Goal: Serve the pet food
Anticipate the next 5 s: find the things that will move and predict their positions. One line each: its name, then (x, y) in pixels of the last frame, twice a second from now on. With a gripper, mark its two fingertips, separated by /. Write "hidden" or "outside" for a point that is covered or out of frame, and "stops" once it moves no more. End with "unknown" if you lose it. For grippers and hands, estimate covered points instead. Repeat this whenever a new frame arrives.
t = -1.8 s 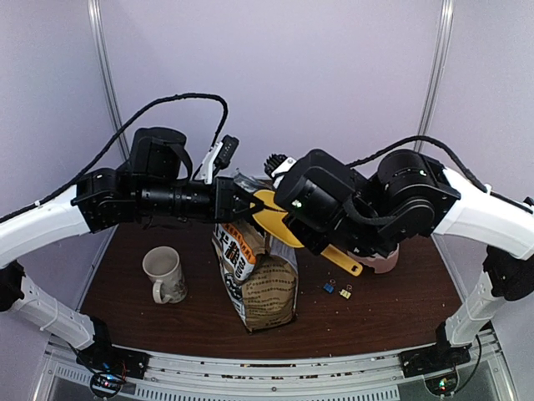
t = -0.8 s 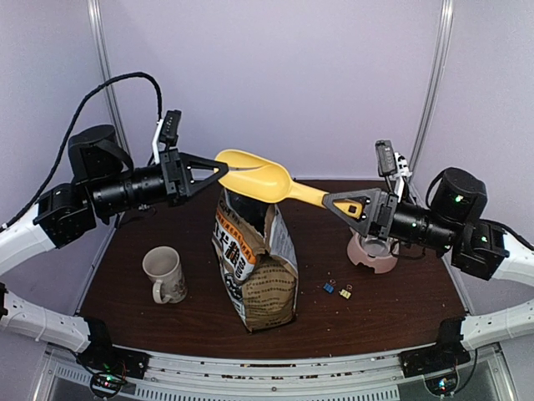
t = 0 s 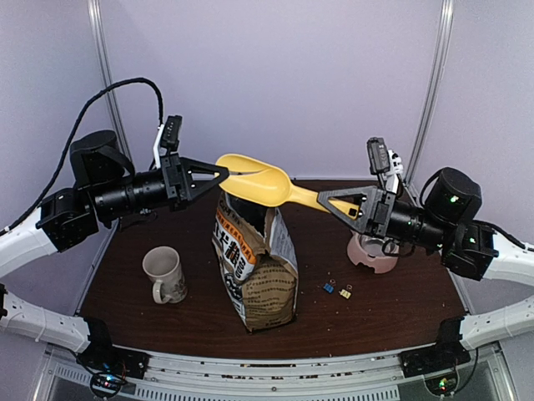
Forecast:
yellow plastic scoop: (275, 185) (276, 185) (281, 189) (279, 191) (269, 201) (281, 224) (286, 243) (278, 245) (284, 236) (295, 223) (302, 214)
dog food bag: (257, 261) (257, 261) (257, 261) (257, 261) (258, 260) (266, 259) (270, 260) (269, 260) (268, 259) stops
robot's left gripper: (227, 173)/(227, 173) (228, 175)/(228, 174) (212, 188)/(226, 178) (217, 204)/(237, 198) (229, 208)/(234, 207) (256, 207)/(256, 207) (270, 210)/(270, 210) (267, 211)/(267, 211) (262, 211)/(262, 211) (254, 211)/(254, 211) (249, 210)/(249, 210)
robot's right gripper: (319, 196)/(318, 198) (319, 195)/(319, 196) (320, 195)/(322, 196) (314, 184)/(321, 183) (284, 197)/(294, 193) (298, 216)/(308, 212) (296, 240)/(305, 238) (286, 237)/(294, 240) (294, 226)/(300, 233) (322, 218)/(324, 227) (334, 211)/(335, 221)

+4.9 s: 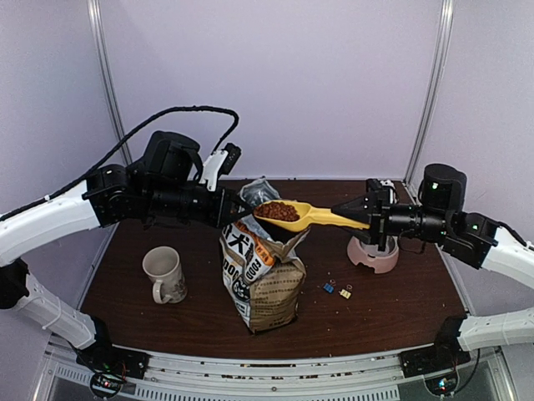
yellow plastic scoop: (301, 216) (306, 206) (310, 192) (336, 171) (373, 190) (388, 219) (391, 238) (395, 243) (399, 242) (404, 239) (403, 215)
robot's left gripper: (250, 211)/(250, 211) (242, 206)/(242, 206) stops
robot's right gripper: (333, 210)/(333, 220) (343, 204)/(341, 214) (350, 193)/(346, 204) (369, 173)/(364, 183) (398, 191)/(395, 199) (408, 222)/(406, 230) (407, 242)/(407, 250) (410, 245)/(411, 252) (414, 240)/(417, 247) (415, 232)/(420, 238) (420, 216)/(426, 219)

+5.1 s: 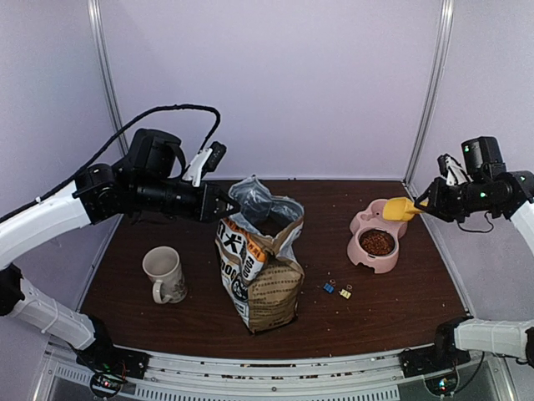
yellow plastic scoop: (402, 209) (347, 218) (293, 226) (278, 239) (268, 239) (275, 225) (280, 217) (285, 207) (292, 194) (298, 182) (302, 171)
robot's left gripper: (238, 208)/(238, 208) (238, 210)/(238, 210) (248, 210)/(248, 210) (253, 210)/(253, 210) (250, 212)/(250, 212) (243, 211)/(243, 211) (235, 215)/(235, 215) (233, 214)/(233, 214) (229, 213)/(229, 213) stops
robot's right gripper: (416, 204)/(422, 207) (337, 158)/(341, 162) (304, 216)/(313, 214) (276, 242)/(285, 239) (268, 239)/(276, 241) (282, 217)/(287, 224) (306, 212)/(306, 221) (320, 212)/(319, 221) (332, 203)/(329, 213) (340, 184)/(336, 194) (345, 177)/(339, 186)

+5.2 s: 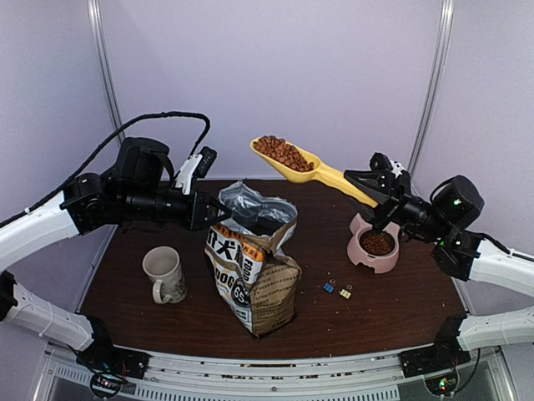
yellow plastic scoop: (304, 166) (335, 160) (387, 178) (402, 201) (403, 223) (406, 222) (410, 216) (409, 212) (406, 214) (388, 235) (364, 274)
robot's right gripper: (346, 174)/(340, 183) (365, 167)/(361, 175) (406, 185)/(403, 192) (419, 204)/(417, 211) (418, 223)/(419, 230) (420, 219)/(422, 226) (424, 213)/(427, 219) (418, 204)/(423, 208) (420, 207)/(426, 209) (396, 244)/(400, 247) (383, 274)/(387, 278)

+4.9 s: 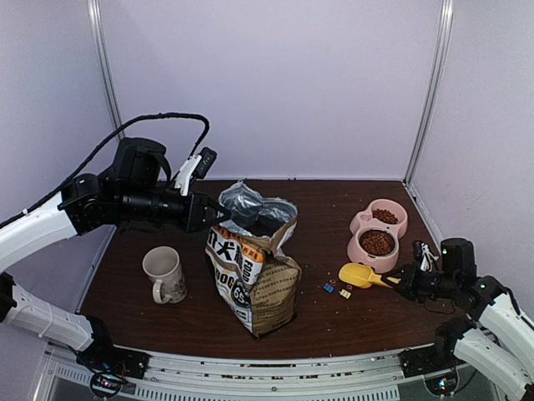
yellow plastic scoop: (364, 276) (366, 271) (365, 282) (365, 288) (366, 288) (365, 289) stops
dog food bag: (255, 259) (255, 259) (255, 259) (255, 259) (255, 259) (255, 259) (256, 264) (262, 275) (266, 280) stops
robot's left gripper: (229, 215)/(229, 215) (229, 215)/(229, 215) (229, 215)/(229, 215) (228, 217)/(228, 217) (229, 218)/(229, 218) (229, 218)/(229, 218) (233, 220)/(233, 220) (268, 247)/(268, 247) (194, 165)/(206, 186) (193, 219)/(205, 249) (210, 223)/(223, 248)
robot's right gripper: (382, 278)/(386, 282) (382, 275)/(386, 279) (384, 275)/(397, 290) (393, 240)/(410, 253) (330, 214)/(350, 219) (282, 207)/(303, 206) (278, 207)/(279, 207) (252, 216)/(252, 216) (279, 177)/(301, 170) (325, 254)/(334, 233) (319, 266)/(326, 238)

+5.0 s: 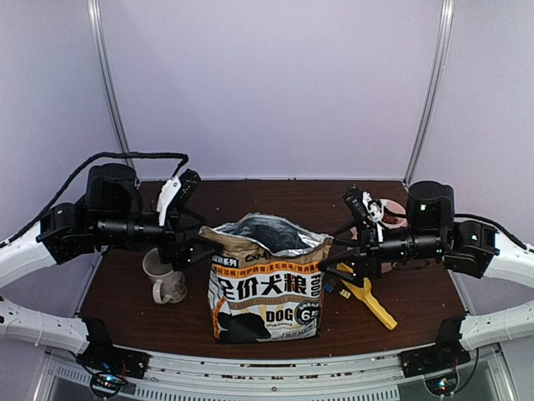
dog food bag: (266, 279) (266, 280) (267, 282) (270, 284) (272, 285) stops
robot's left gripper: (209, 223)/(222, 249) (220, 232)/(224, 241) (217, 236)/(217, 236) (221, 232)/(222, 236) (212, 222)/(216, 244) (214, 229)/(218, 245) (215, 231)/(217, 241) (203, 232)/(210, 245) (191, 230)/(199, 232) (198, 215)/(210, 212) (206, 227)/(220, 227)
robot's right gripper: (319, 266)/(327, 239) (306, 258)/(313, 238) (318, 246)/(319, 245) (325, 243)/(330, 231) (291, 238)/(301, 210) (265, 253)/(275, 219) (242, 242)/(247, 228) (247, 239)/(248, 238) (243, 250)/(245, 245) (260, 245)/(281, 207) (294, 208)/(319, 188)

